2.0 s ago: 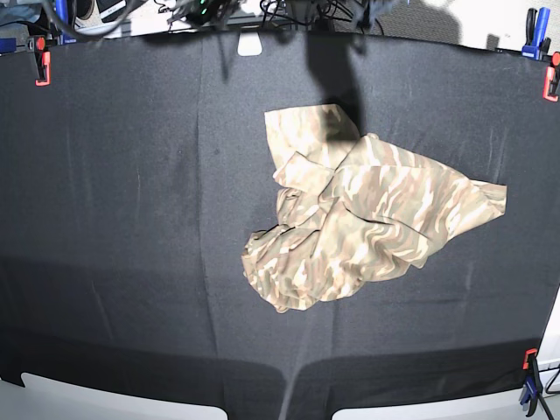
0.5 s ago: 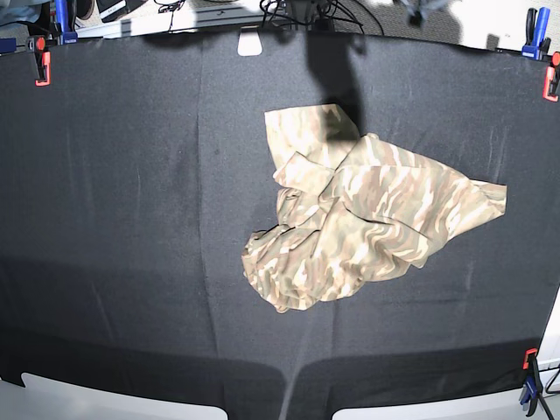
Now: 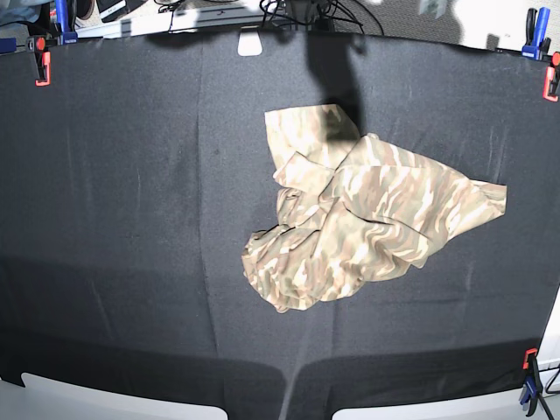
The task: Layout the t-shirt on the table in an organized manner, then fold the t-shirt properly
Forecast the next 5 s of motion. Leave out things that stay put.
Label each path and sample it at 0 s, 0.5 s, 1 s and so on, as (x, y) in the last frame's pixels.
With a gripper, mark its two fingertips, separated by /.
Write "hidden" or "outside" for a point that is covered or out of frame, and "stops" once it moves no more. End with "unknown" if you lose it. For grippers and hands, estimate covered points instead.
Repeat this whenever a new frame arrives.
robot's left gripper: outside outside (469, 33)/(444, 27) (475, 96)/(449, 91) (461, 204)/(433, 194) (479, 199)/(465, 179) (450, 189)/(441, 167) (446, 179)/(438, 159) (424, 170)/(424, 169) stops
robot's right gripper: outside outside outside/(124, 7) (150, 77)/(128, 88) (143, 133)/(120, 143) (145, 131)/(123, 141) (158, 127)/(135, 134) (158, 140)/(135, 147) (222, 156)/(202, 173) (276, 151)/(264, 171) (303, 160)/(293, 177)

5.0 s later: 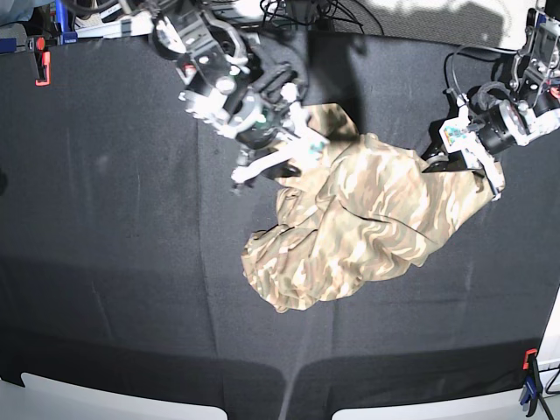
camouflage t-shirt: (354, 207) (351, 209) (347, 210) (343, 212) (343, 213) (344, 215) (343, 220) (322, 249) (280, 273) (281, 270) (288, 276)
robot's left gripper: (424, 170)/(424, 169) (424, 170)/(424, 169) (424, 170)/(424, 170) (435, 224)/(435, 223) (440, 244)/(440, 244) (440, 244)/(440, 244) (440, 244)/(440, 244) (438, 253)/(437, 252) (448, 280)/(448, 280) (459, 280)/(457, 279) (453, 275)/(438, 265)
robot's right gripper: (303, 160)/(293, 177) (310, 164)/(300, 180) (299, 177)/(299, 177) (269, 240)/(269, 240) (308, 174)/(300, 189) (326, 139)/(319, 168) (310, 184)/(309, 186) (195, 329)/(194, 330) (112, 393)/(111, 393) (142, 385)/(141, 385) (155, 413)/(154, 413)

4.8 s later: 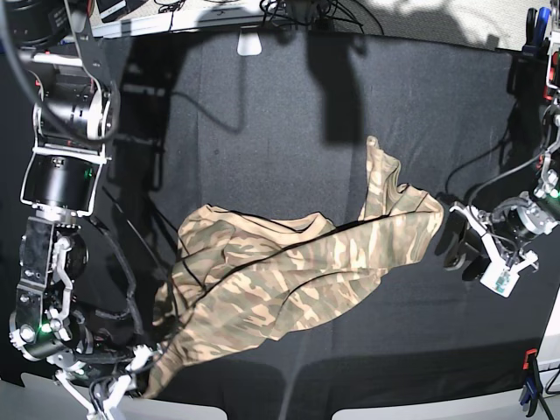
camouflage t-shirt: (282, 270) (297, 284) (296, 275) (294, 266) (283, 254) (267, 240) (254, 212) (257, 207) stops
robot's left gripper: (461, 276)/(446, 266) (432, 271)/(417, 262) (434, 261)/(419, 252) (436, 281)/(421, 272) (423, 301)/(408, 292) (396, 298)/(380, 289) (391, 244)/(380, 228) (410, 307)/(398, 290) (405, 175)/(396, 154) (407, 151)/(396, 128) (408, 142)/(398, 121)
robot's right gripper: (146, 387)/(144, 387) outside outside (108, 324)/(107, 325) (125, 220)/(123, 221) (104, 149)/(103, 149) (79, 146)/(78, 147) (79, 147)/(78, 147) (87, 151)/(86, 151) stops

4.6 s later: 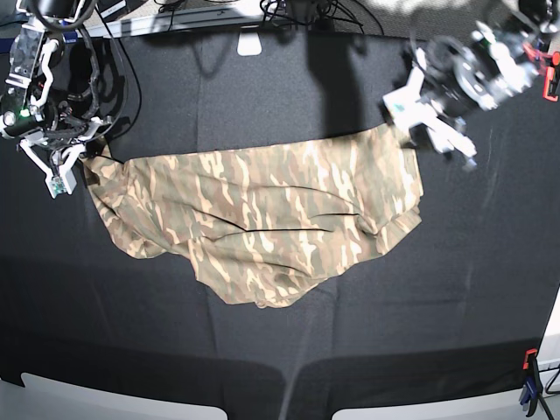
camouflage t-shirt: (261, 208) (261, 209) (261, 210) (262, 211) (262, 211) (262, 211) (262, 211) (262, 211) (261, 218) (261, 247) (275, 267)
robot's left gripper: (401, 146)/(390, 123) (415, 146)/(405, 126) (416, 165)/(409, 152) (412, 157)/(411, 156) (408, 161)/(398, 145) (398, 150)/(393, 141) (400, 154)/(391, 139) (390, 157)/(384, 148) (389, 178)/(388, 177) (396, 272)/(396, 271) (406, 341)/(405, 341)
robot's right gripper: (87, 153)/(86, 153) (87, 153)/(86, 154) (93, 157)/(92, 157) (93, 157)/(92, 158) (93, 157)/(92, 158) (93, 157)/(92, 158) (93, 157)/(92, 158) (93, 157)/(92, 158) (96, 192)/(94, 192) (80, 297)/(79, 297) (113, 354)/(112, 354)

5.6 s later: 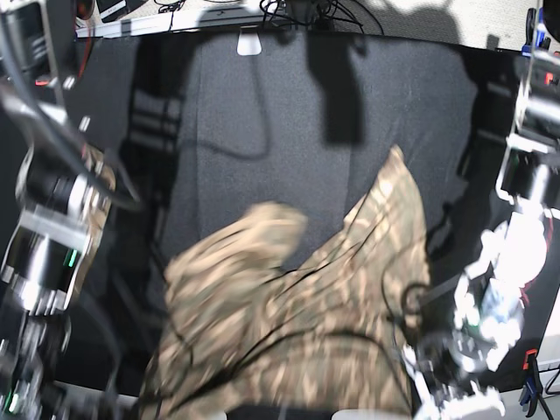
camouflage t-shirt: (297, 319) (285, 346) (292, 339) (305, 308) (299, 339) (297, 347) (297, 348) (297, 349) (294, 350) (297, 350) (326, 343)
robot's left gripper: outside outside outside (454, 358)/(453, 357) outside outside outside outside outside outside outside
robot's right gripper: outside outside outside (192, 329)/(191, 330) outside outside outside outside outside outside outside

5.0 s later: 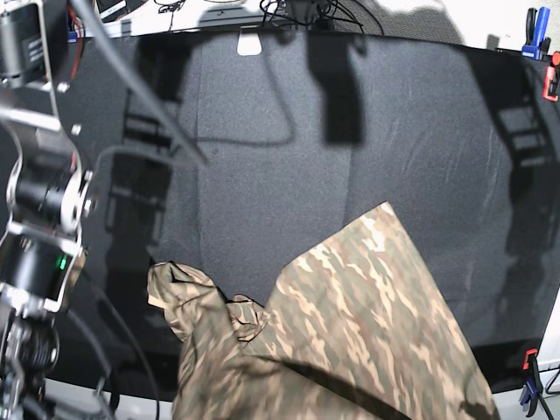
camouflage t-shirt: (326, 343) (319, 319) (311, 297) (297, 260) (285, 224) (285, 200) (282, 191) (283, 184) (284, 177) (284, 172) (280, 172)
robot's left gripper: outside (487, 392)/(486, 392) (458, 295)/(457, 294) (437, 188)/(436, 187) (456, 111)/(455, 110) (458, 82)/(457, 82) (461, 68)/(460, 68) (464, 57)/(463, 57) (472, 46)/(471, 45) (473, 47)/(473, 47) (535, 73)/(517, 54)
robot's right gripper: outside (147, 416)/(146, 416) (137, 327)/(136, 327) (113, 216)/(111, 216) (78, 149)/(77, 149) (87, 102)/(86, 102) (85, 75)/(84, 76) (83, 64)/(82, 65) (85, 62)/(84, 63) (84, 61)/(82, 61) (70, 87)/(49, 89)

